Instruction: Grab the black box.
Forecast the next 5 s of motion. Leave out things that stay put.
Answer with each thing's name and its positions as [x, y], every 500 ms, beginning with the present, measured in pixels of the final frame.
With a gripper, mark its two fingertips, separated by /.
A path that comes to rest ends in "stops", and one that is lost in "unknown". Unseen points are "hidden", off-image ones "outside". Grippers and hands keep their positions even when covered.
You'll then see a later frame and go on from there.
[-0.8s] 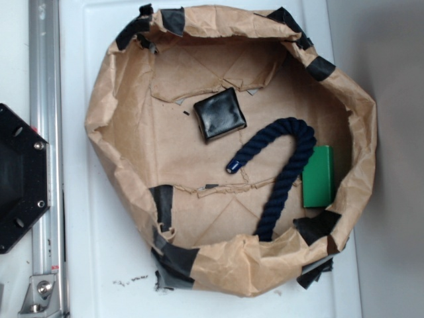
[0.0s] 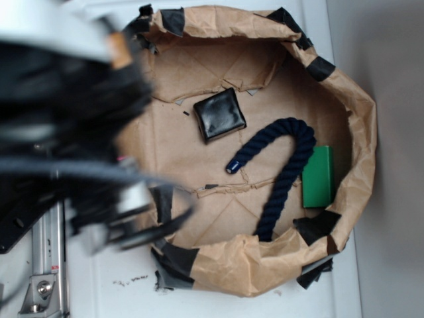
robot gripper: [136, 199]/[89, 93] [187, 168]/[147, 84] [218, 145]/[185, 78] [216, 137]/[189, 78] [216, 131]/[195, 79] [226, 127]/[206, 80] [233, 134]/[213, 88] [236, 139]/[216, 95] [235, 142]/[216, 100] [225, 157]/[208, 114] [222, 161]/[206, 118]

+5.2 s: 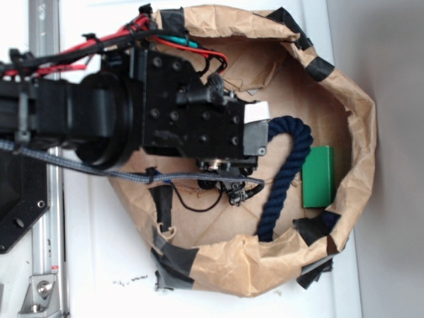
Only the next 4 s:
robot gripper: [223, 160]/[207, 118] [228, 154]/[208, 105] [192, 108]/[174, 56] [223, 128]/[200, 71] [222, 153]/[200, 99] [226, 170]/[203, 121] [229, 172]/[213, 132] [219, 163]/[204, 124] [209, 144]/[193, 100]

